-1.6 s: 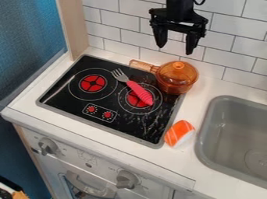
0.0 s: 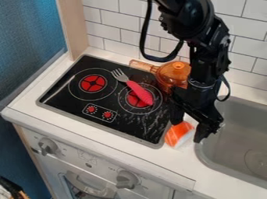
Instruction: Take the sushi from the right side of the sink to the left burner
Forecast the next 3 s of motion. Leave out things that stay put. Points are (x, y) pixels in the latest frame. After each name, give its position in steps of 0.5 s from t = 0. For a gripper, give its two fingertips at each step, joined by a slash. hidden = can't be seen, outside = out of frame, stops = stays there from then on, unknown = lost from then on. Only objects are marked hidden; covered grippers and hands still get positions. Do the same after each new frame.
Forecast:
orange and white toy sushi: (180, 134) (179, 135) (179, 135) (160, 118) (129, 91) (100, 91) (96, 93)
black robot gripper: (174, 124)/(196, 142) (170, 129)/(190, 145) (169, 132)/(186, 146) (151, 115)/(168, 129) (121, 86)/(139, 100) (93, 87)/(109, 99) (88, 89)/(105, 101)

